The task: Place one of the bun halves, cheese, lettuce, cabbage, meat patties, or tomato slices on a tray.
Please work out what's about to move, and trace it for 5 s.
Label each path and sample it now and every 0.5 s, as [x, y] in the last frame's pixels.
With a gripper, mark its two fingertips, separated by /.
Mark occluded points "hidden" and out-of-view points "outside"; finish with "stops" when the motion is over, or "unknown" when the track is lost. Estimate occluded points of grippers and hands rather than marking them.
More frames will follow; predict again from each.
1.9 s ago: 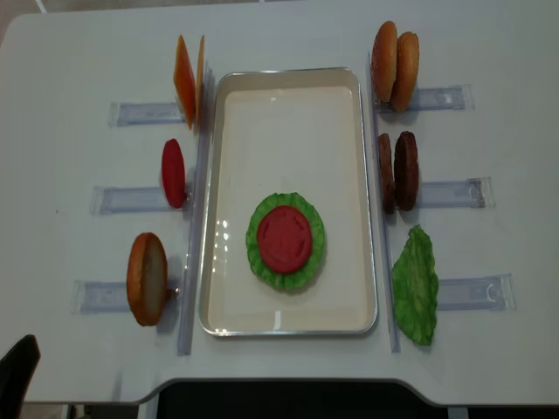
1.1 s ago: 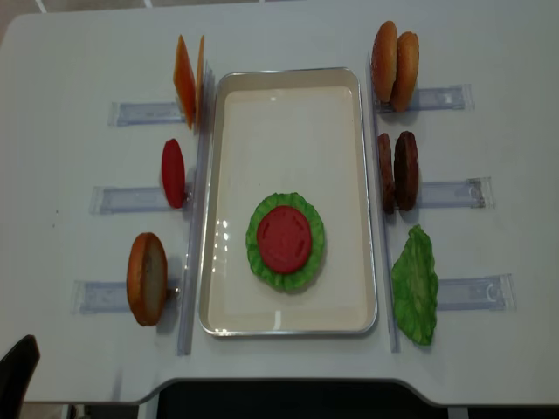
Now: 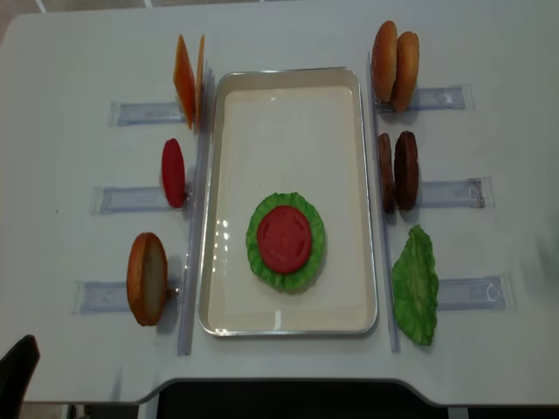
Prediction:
right gripper: outside outside outside [532, 93]/[557, 91] [477, 108]/[507, 106] [421, 124]/[457, 121] [388, 131]/[426, 130] [370, 145]/[408, 144] [364, 154]/[401, 153] [363, 163]/[400, 160] [363, 165]/[400, 163]

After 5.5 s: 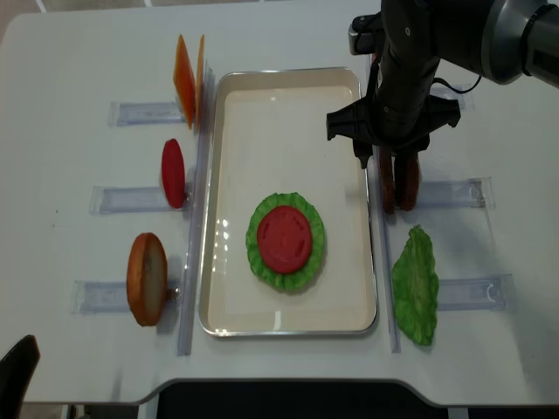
brown meat patty: [386, 173] [389, 173] [394, 174] [394, 167] [355, 171] [305, 183] [285, 196] [279, 199] [272, 216] [275, 216] [276, 218]
right gripper: [363, 168]/[400, 166] [377, 165]/[396, 164] [388, 164]/[398, 164] [388, 154]/[399, 154] [351, 156]/[362, 158] [303, 170]/[313, 173] [287, 184]/[295, 189] [283, 188]/[290, 193] [276, 204]/[283, 209] [278, 205]/[285, 210] [279, 207]/[286, 212]

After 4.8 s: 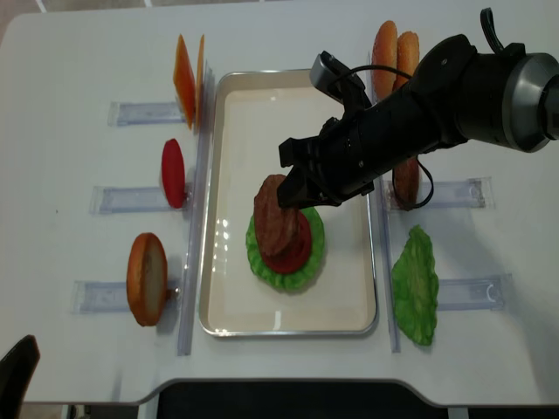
brown meat patty: [276, 216] [275, 223] [276, 225] [280, 226] [285, 232] stops
right gripper: [279, 205]/[286, 210] [279, 212]/[286, 217] [279, 214]/[286, 219] [276, 214]/[294, 222] [282, 220]/[311, 227] [296, 200]/[328, 205] [315, 170]/[350, 172] [366, 136]/[406, 131] [442, 120]/[472, 114] [526, 109]/[540, 106] [551, 108]/[557, 106]

